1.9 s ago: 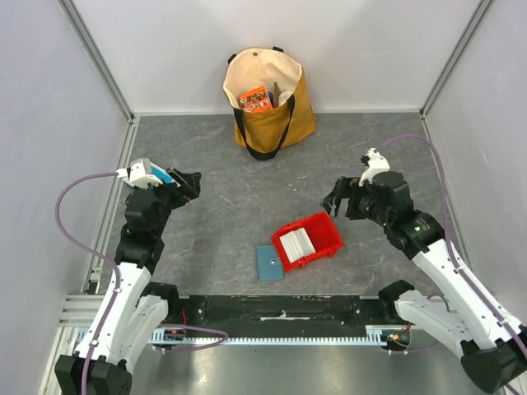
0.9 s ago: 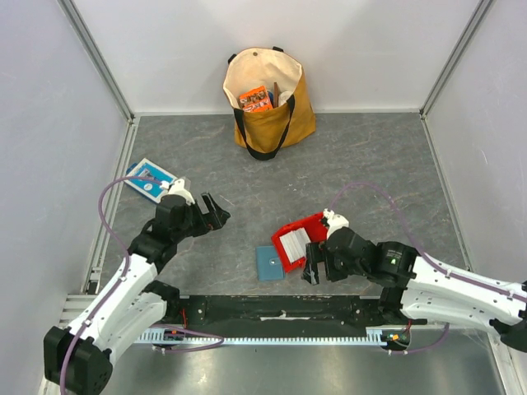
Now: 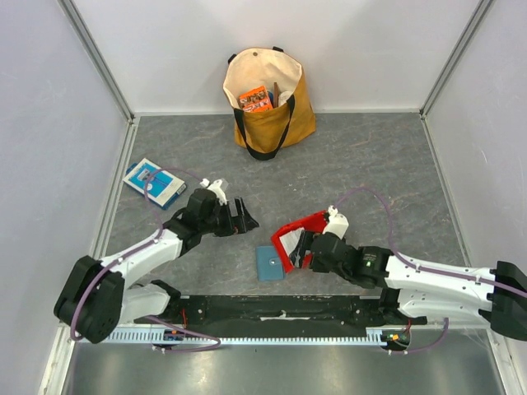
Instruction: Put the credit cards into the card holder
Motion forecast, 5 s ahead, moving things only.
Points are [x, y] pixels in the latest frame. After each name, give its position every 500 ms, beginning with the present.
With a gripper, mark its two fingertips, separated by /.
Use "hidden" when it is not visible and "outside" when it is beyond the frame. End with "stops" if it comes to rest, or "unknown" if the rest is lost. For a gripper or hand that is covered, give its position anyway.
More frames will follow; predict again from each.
red plastic bin with white cards: [306, 239] [302, 236] [300, 234] [300, 233] [302, 228] [305, 222] [308, 217] [310, 216] [309, 215] [308, 213] [305, 208]
robot's left gripper: [237, 227]/[257, 225] [264, 215]/[281, 212] [285, 206]/[298, 203] [296, 204]/[305, 206] [304, 201]/[307, 202] [312, 192]/[314, 193] [303, 187]/[318, 194] [249, 208]/[270, 210] [231, 254]/[250, 250] [231, 261]/[250, 258] [234, 260]/[252, 256]
robot's right gripper: [291, 256]/[316, 258] [292, 243]/[316, 248] [289, 241]/[312, 246] [289, 241]/[311, 246] [288, 241]/[311, 246] [291, 238]/[314, 244] [295, 240]/[317, 243] [294, 265]/[313, 263] [277, 278]/[295, 276] [283, 264]/[304, 262] [282, 245]/[302, 242]

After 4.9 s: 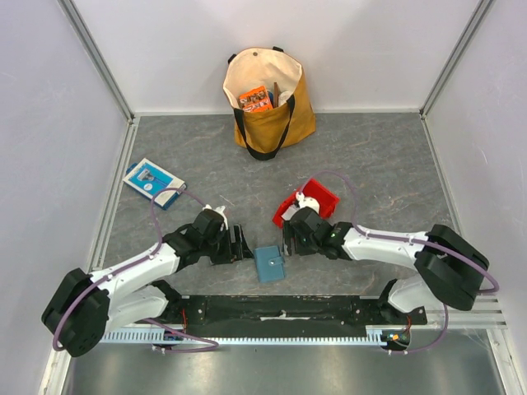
robot's left gripper: [234, 260]/[252, 256] [236, 259]/[253, 255] [241, 262]/[257, 260] [241, 258]/[258, 257] [253, 266]/[269, 265] [259, 267]/[272, 266] [264, 271]/[265, 271] [264, 269]/[264, 269] [265, 270]/[265, 270] [262, 273]/[263, 273] [259, 276]/[260, 276]
robot's right gripper: [284, 249]/[304, 246] [278, 246]/[298, 243] [268, 276]/[281, 274] [266, 277]/[278, 272] [278, 285]/[285, 282] [269, 282]/[275, 282] [268, 280]/[273, 281] [274, 255]/[280, 252] [275, 265]/[280, 261] [272, 270]/[275, 268] [268, 272]/[270, 271]

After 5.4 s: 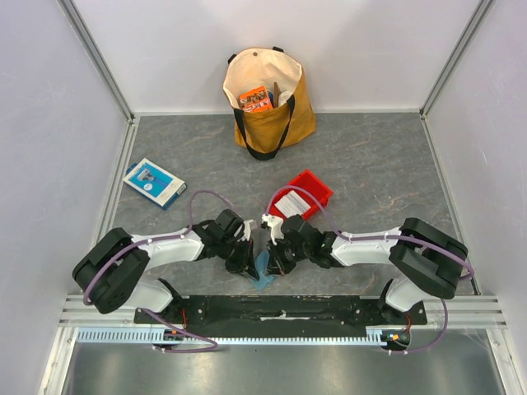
blue card holder: [265, 269] [264, 267] [263, 265] [263, 260] [260, 260] [259, 260] [264, 264] stops
robot's left gripper: [257, 278]/[258, 278] [258, 276]/[258, 276] [253, 271]/[254, 270] [247, 265]/[257, 262] [234, 253]/[248, 249] [242, 255]/[246, 255] [249, 268]/[249, 268] [244, 237]/[265, 232] [259, 223]/[279, 217] [267, 221]/[283, 215] [270, 223]/[282, 218]
robot's right gripper: [265, 275]/[265, 275] [264, 290]/[264, 290] [273, 288]/[275, 285] [285, 267]/[291, 265] [278, 249]/[285, 248] [268, 263]/[272, 262] [284, 268]/[287, 267] [284, 189]/[302, 184] [285, 193]/[304, 188] [285, 196]/[304, 192] [282, 200]/[300, 196]

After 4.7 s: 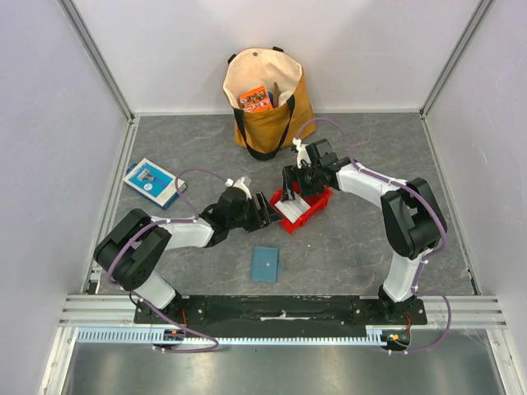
black credit card: hidden hidden hidden hidden [304, 198] [304, 197] [302, 203] [293, 223] [284, 242] [281, 258] [282, 263]
robot's left gripper: [269, 223]/[282, 217] [272, 222]/[282, 218] [273, 221]/[282, 217] [274, 221]/[283, 217] [274, 221]/[284, 217] [274, 222]/[283, 218] [263, 219]/[280, 215] [236, 230]/[257, 225] [221, 245]/[240, 239] [235, 249]/[235, 249] [244, 257]/[244, 257]
robot's right gripper: [283, 200]/[302, 195] [283, 199]/[298, 196] [286, 196]/[297, 194] [294, 193]/[295, 193] [299, 191]/[301, 191] [301, 197]/[304, 196] [304, 189]/[304, 189] [304, 174]/[304, 174] [273, 248]/[273, 248] [284, 253]/[284, 253] [283, 259]/[283, 259]

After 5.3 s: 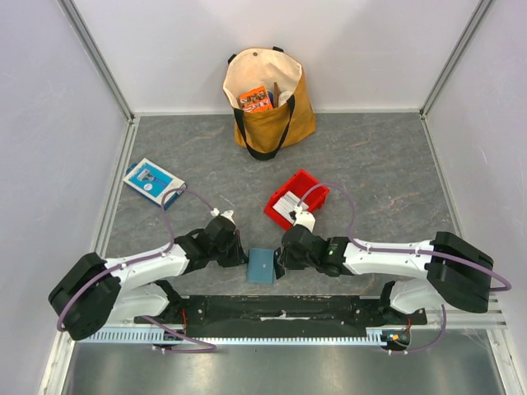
black credit card: [279, 263] [274, 261] [273, 263] [271, 264] [268, 262] [264, 261] [265, 264] [260, 265] stops
robot's left gripper: [248, 261]/[248, 261] [252, 259]/[252, 259] [230, 258]/[230, 258] [237, 264]/[237, 264] [242, 264]/[242, 264] [250, 259]/[250, 259] [249, 258]/[249, 258] [237, 252]/[251, 249] [240, 250]/[256, 246] [246, 250]/[257, 247] [246, 249]/[246, 249]
robot's right gripper: [280, 260]/[280, 260] [274, 258]/[274, 258] [275, 262]/[275, 262] [272, 261]/[272, 261] [270, 261]/[270, 261] [261, 257]/[261, 257] [262, 261]/[262, 261] [257, 260]/[257, 260] stops

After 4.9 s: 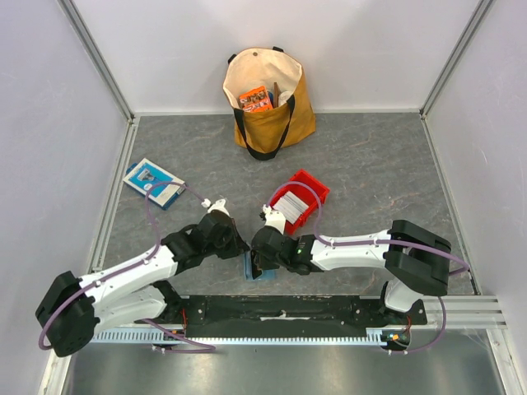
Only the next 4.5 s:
black credit card: [257, 265] [256, 264] [257, 264] [257, 263] [274, 240] [264, 247] [264, 261] [269, 264] [265, 262] [268, 259]
robot's left gripper: [248, 248]/[248, 248] [240, 255]/[240, 255] [237, 259]/[242, 258] [237, 260]/[239, 259] [241, 262]/[241, 262] [246, 260]/[246, 260] [246, 259]/[247, 259] [237, 262]/[245, 260] [240, 261]/[240, 261] [242, 261]/[242, 261]
robot's right gripper: [257, 260]/[257, 260] [257, 260]/[257, 260] [257, 260]/[257, 260] [257, 260]/[257, 260] [277, 238]/[277, 238] [265, 250]/[265, 250] [266, 257]/[266, 257] stops

